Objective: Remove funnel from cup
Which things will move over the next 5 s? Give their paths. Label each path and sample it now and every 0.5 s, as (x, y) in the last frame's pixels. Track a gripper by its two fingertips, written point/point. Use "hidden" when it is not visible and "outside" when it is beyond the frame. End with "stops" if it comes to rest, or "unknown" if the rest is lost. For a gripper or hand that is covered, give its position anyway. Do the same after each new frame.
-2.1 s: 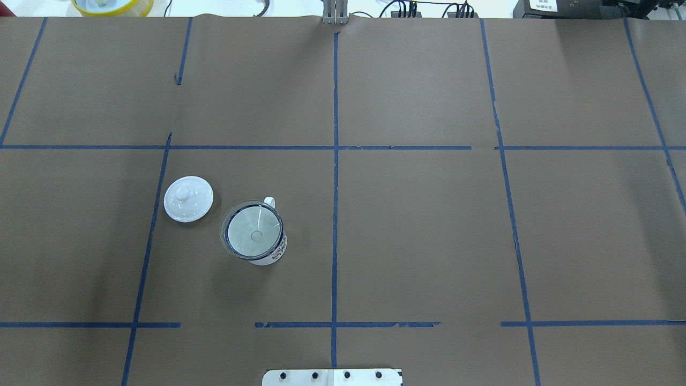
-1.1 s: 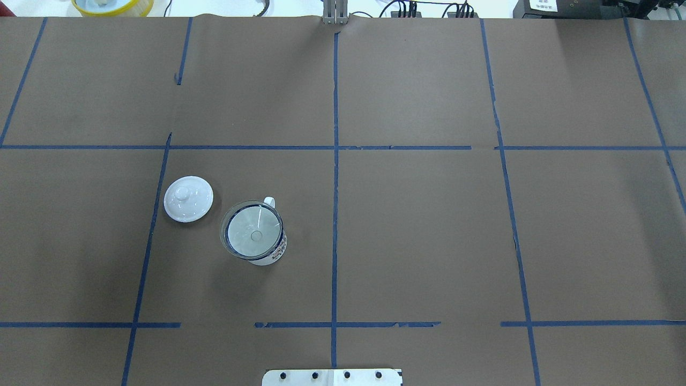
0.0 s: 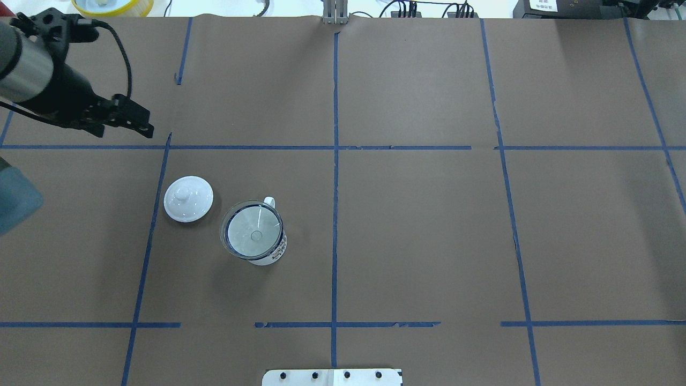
clear glass funnel: (253, 232) (253, 232) (253, 232) (253, 232) (253, 232) (251, 231) (242, 226) (218, 202) (206, 153) (221, 111) (224, 94)
robot's left gripper: (103, 132)/(149, 133) (200, 180)/(247, 179) (239, 206)/(286, 206) (249, 223)/(293, 225) (259, 230)/(297, 233) (272, 232)/(286, 233) (272, 229)/(274, 229) (247, 201)/(249, 201) (238, 141)/(240, 140) (245, 80)/(246, 79) (236, 63)/(237, 61)

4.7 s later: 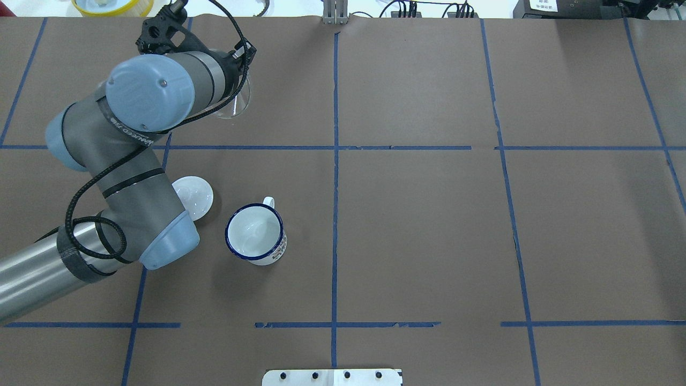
clear glass funnel: (225, 94) (222, 93) (224, 103) (225, 108) stops
robot's left gripper: (242, 68)/(243, 66) (231, 66)/(232, 64) (232, 81)/(232, 80) (229, 87)/(230, 85) (224, 101)/(231, 82) (225, 106)/(242, 75) (207, 118)/(234, 94) (179, 139)/(214, 125) (159, 153)/(200, 150) (156, 166)/(195, 166) (161, 178)/(200, 178)

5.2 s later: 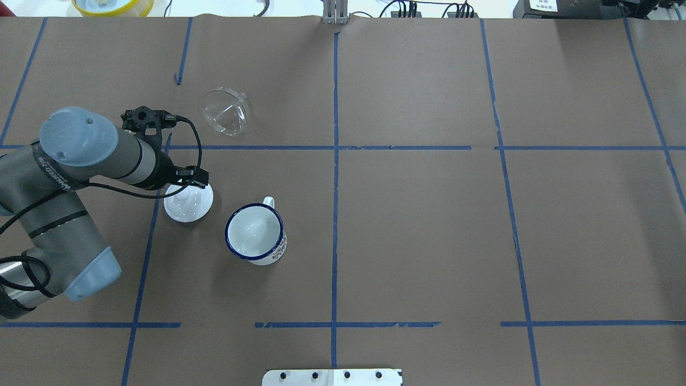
white round lid: (189, 199) (189, 199) (191, 199) (191, 197) (183, 194) (194, 188) (238, 212) (252, 217) (257, 220) (254, 223) (253, 226)
robot's left gripper: (165, 183)/(203, 184) (173, 189)/(202, 189) (180, 190)/(194, 190) (180, 188)/(195, 188) (170, 181)/(187, 181) (181, 176)/(199, 175) (227, 200)/(246, 197) (242, 207)/(260, 204) (244, 208)/(262, 205) (241, 210)/(259, 207) (240, 213)/(258, 210)

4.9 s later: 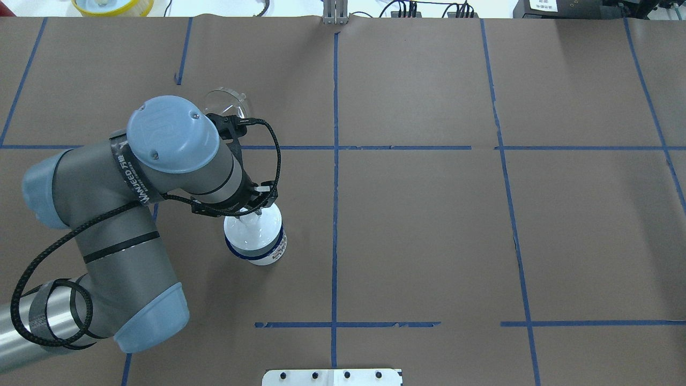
robot's left gripper: (240, 213)/(258, 210) (241, 217)/(259, 214) (243, 221)/(261, 218) (243, 221)/(261, 218) (242, 221)/(259, 219) (241, 221)/(259, 219) (234, 222)/(265, 217) (224, 220)/(271, 213) (208, 182)/(256, 178) (133, 94)/(183, 101) (21, 48)/(68, 63)

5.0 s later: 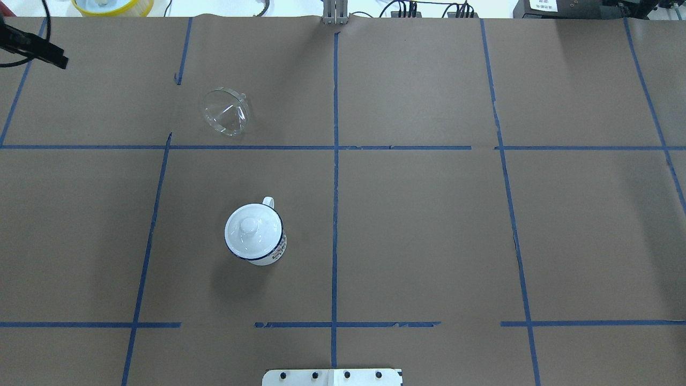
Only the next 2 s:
robot's left gripper: (15, 48)/(62, 63) outside outside outside outside

